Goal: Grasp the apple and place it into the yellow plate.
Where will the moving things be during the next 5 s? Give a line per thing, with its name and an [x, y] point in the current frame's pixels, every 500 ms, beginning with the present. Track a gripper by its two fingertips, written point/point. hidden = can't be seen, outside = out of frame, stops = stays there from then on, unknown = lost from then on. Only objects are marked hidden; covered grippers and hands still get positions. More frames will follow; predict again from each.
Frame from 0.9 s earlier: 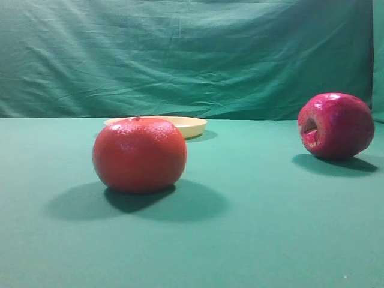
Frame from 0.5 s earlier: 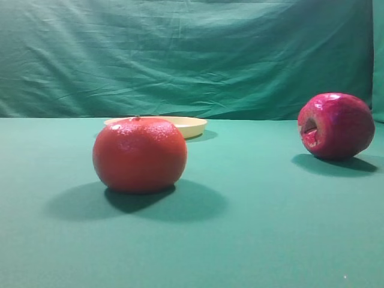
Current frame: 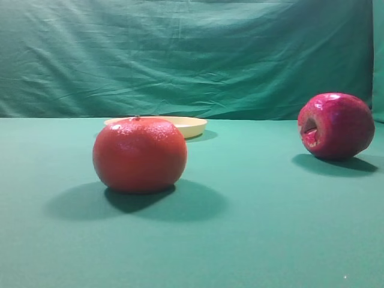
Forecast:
red apple: [336, 126] [336, 126] [336, 126] [336, 126] [336, 126] [336, 126] [335, 126] [317, 124] [264, 118] [212, 112] [171, 108]
black robot gripper: outside outside outside outside outside outside [305, 86]/[363, 86] [288, 130]/[350, 117] [235, 113]/[292, 104] [183, 95]/[234, 90] [143, 82]/[190, 80]

